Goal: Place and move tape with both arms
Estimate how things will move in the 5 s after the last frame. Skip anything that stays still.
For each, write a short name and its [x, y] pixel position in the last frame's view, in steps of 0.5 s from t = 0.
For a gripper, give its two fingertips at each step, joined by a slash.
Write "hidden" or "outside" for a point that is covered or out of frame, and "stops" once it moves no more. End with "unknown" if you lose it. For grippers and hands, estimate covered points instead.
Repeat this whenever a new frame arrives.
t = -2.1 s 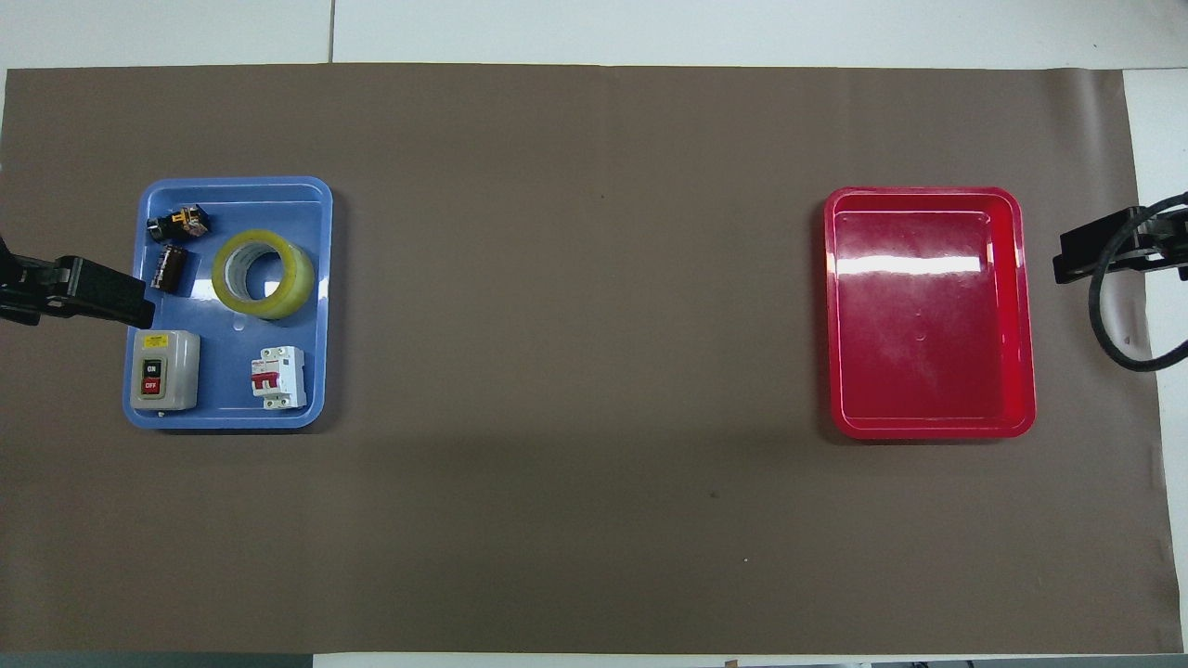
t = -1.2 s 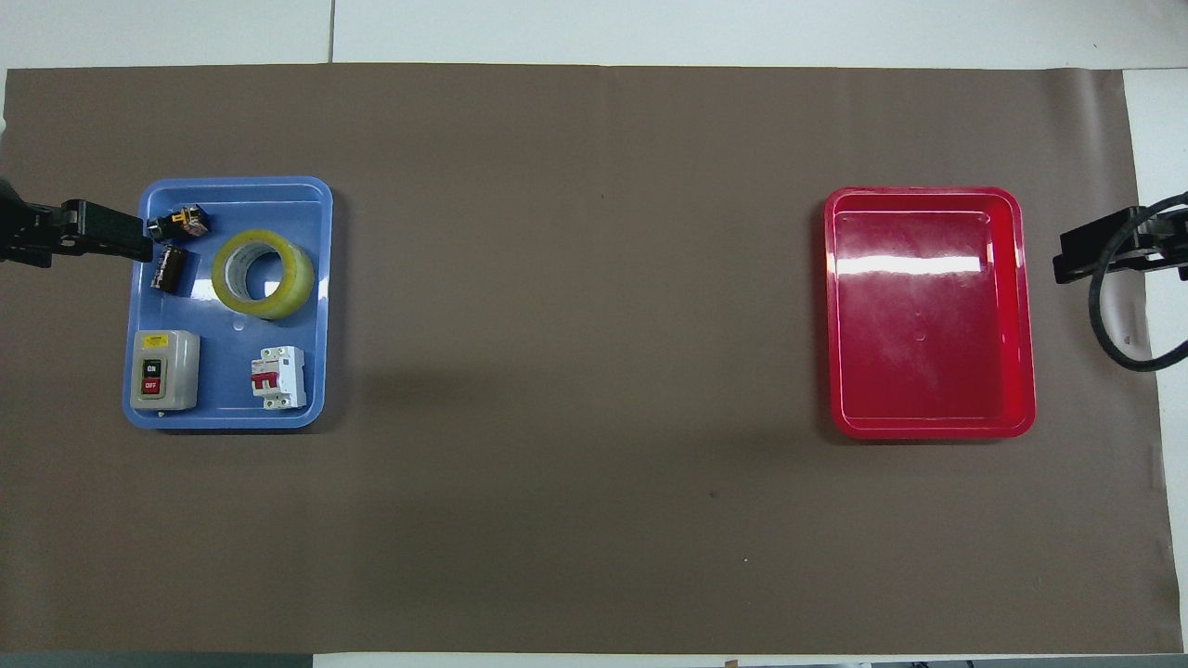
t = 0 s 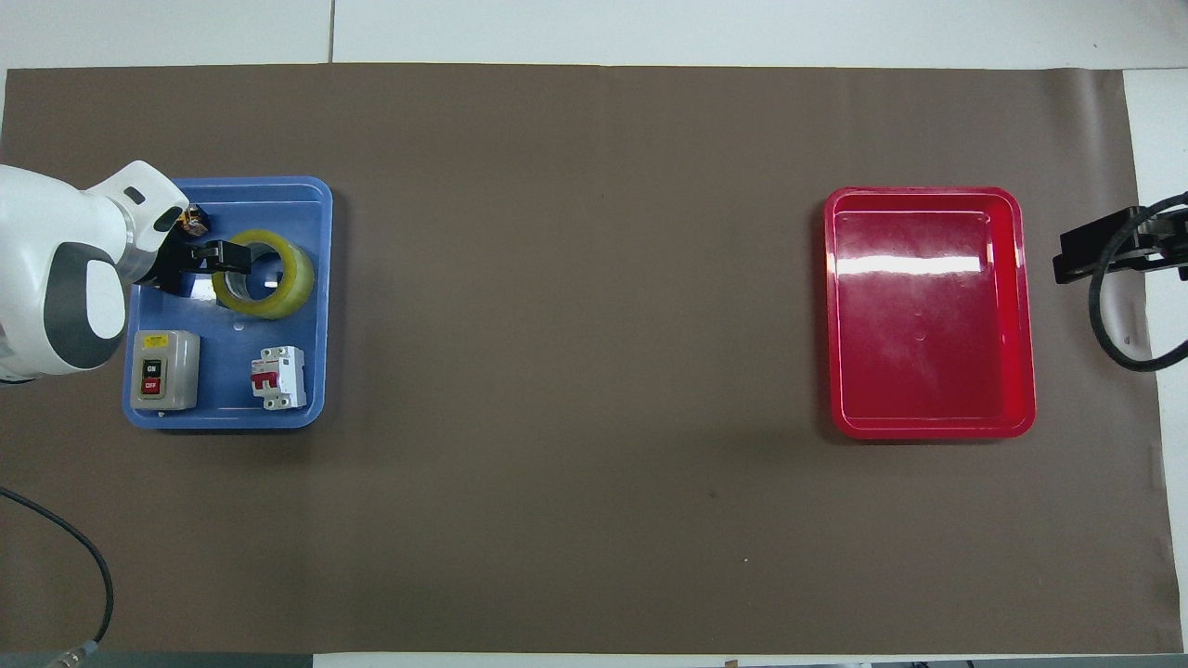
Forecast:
yellow tape roll: [262, 275] [262, 274] [268, 242] [450, 232] [580, 283] stops
robot's left gripper: [237, 261]/[170, 267] [241, 263]/[207, 267] [227, 242]/[211, 245] [430, 242]/[414, 247] [555, 284]/[540, 289] [557, 282]/[529, 292] [514, 235]/[449, 264] [299, 229]/[211, 251] [145, 301]/[39, 306] [139, 329]/[29, 332] [109, 334]/outside
robot's right gripper: [1186, 263]/[1067, 267] [1186, 263]/[1067, 267] [1186, 263]/[1067, 267] [1186, 263]/[1067, 267] [1186, 263]/[1067, 267] [1186, 263]/[1067, 267] [1186, 263]/[1066, 267] [1156, 261]/[1042, 265] [933, 251]/[835, 266] [692, 265]/[616, 271] [651, 255]/[583, 260]

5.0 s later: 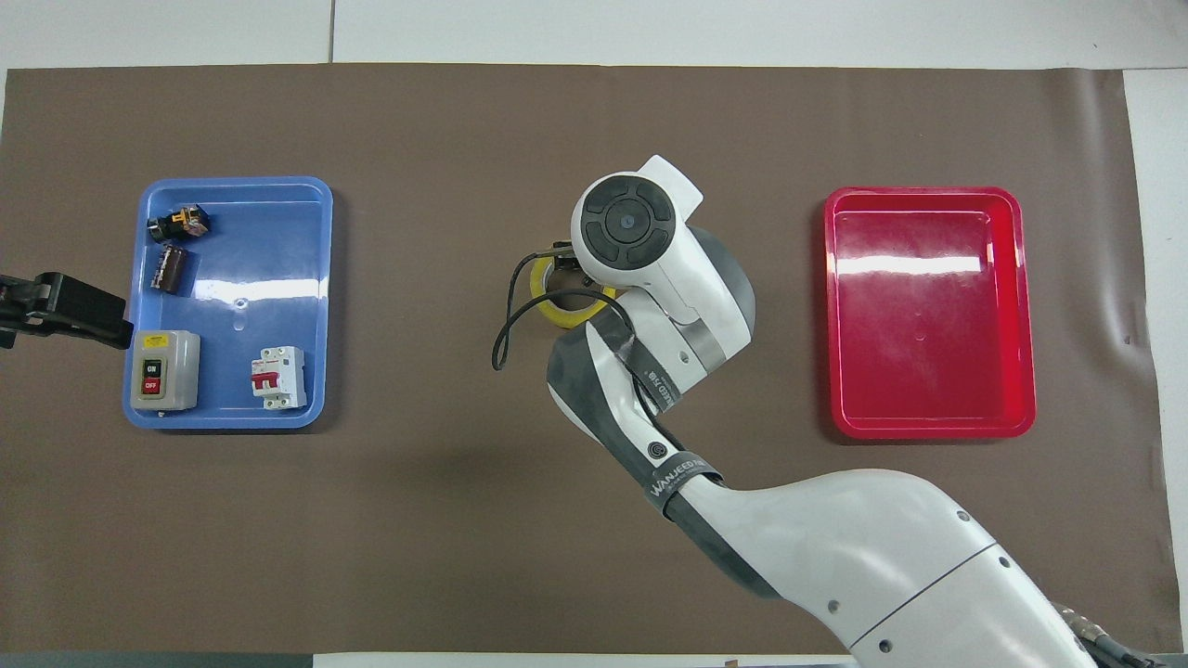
yellow tape roll: [574, 284] [574, 284] [574, 284] [584, 293] [758, 210] [921, 264] [926, 304] [918, 305] stops
robot's left gripper: [111, 334]/outside [114, 339]/[0, 339] [109, 336]/outside [115, 336]/[2, 337] [109, 306]/outside stops
robot's right gripper: [651, 253]/[583, 258] [645, 277]/[582, 291] [628, 278]/[592, 287] [627, 282]/[613, 286] [803, 211]/[785, 212] [966, 260]/[949, 263] [965, 293]/[949, 297] [955, 292]/[939, 296] [967, 289]/[928, 296] [1035, 242]/[953, 245] [1149, 261]/[1038, 258]

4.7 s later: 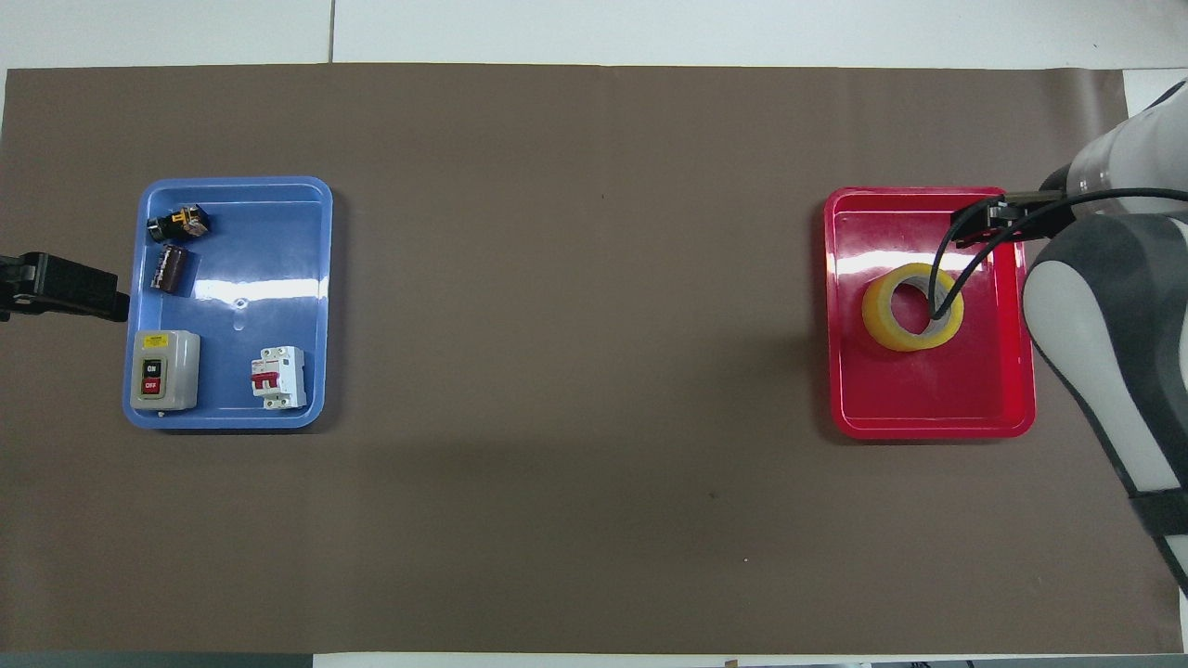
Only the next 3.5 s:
robot's right gripper: [1061, 235]/[968, 235] outside/[1075, 276] [1178, 270]/[1059, 272] [1148, 271]/[1030, 277] [1149, 279]/[1034, 281] stops

